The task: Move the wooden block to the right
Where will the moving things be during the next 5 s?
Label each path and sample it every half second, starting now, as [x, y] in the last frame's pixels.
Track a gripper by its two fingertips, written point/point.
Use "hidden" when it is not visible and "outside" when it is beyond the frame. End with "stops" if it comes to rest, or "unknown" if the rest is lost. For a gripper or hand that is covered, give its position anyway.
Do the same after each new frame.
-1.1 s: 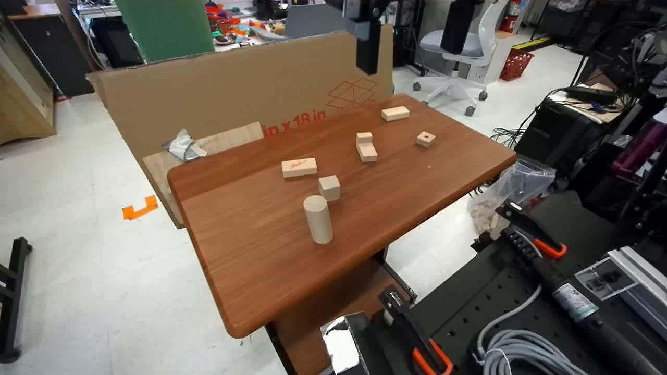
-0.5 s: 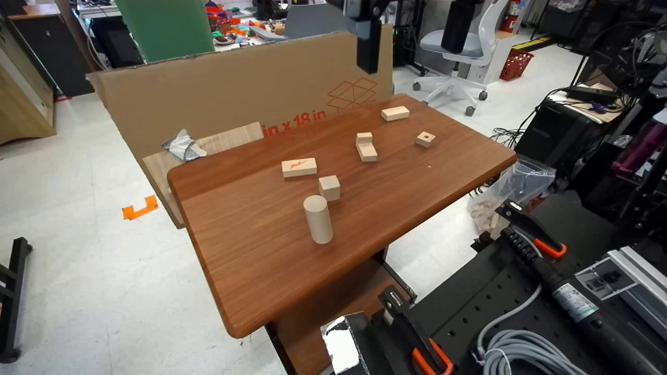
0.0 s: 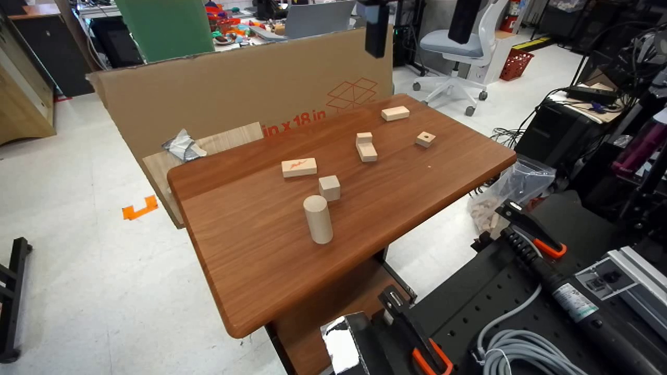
small wooden cube: [329, 187] [329, 187] [329, 187] [329, 187] [329, 187] [329, 187] [348, 170] [368, 150] [389, 135] [412, 129] [428, 132]
gripper: [456, 40]/[380, 53] [412, 66]/[339, 74] [384, 102]/[323, 112] [379, 138]/[325, 152] [369, 158]/[319, 177] [357, 169]/[314, 187] [342, 180]/[324, 188] [351, 155]/[334, 162] [409, 125]/[389, 130] [437, 118]/[418, 119] [436, 134]/[418, 135]

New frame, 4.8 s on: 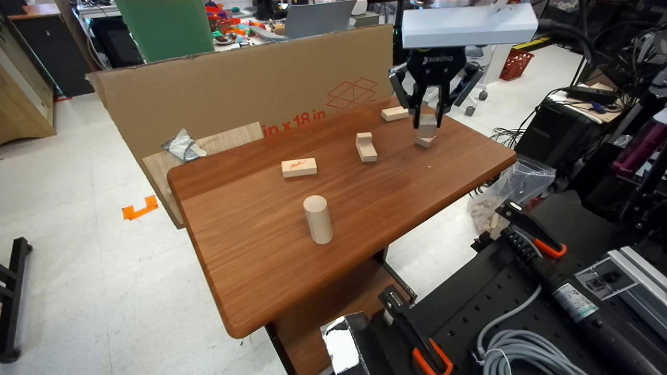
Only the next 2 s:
small wooden cube: [426, 126] [430, 142] [432, 152] stops
gripper: [436, 125]/[417, 126] [438, 143]/[420, 144] [442, 154]/[425, 155] [448, 147]/[416, 149] [449, 84]/[398, 87]

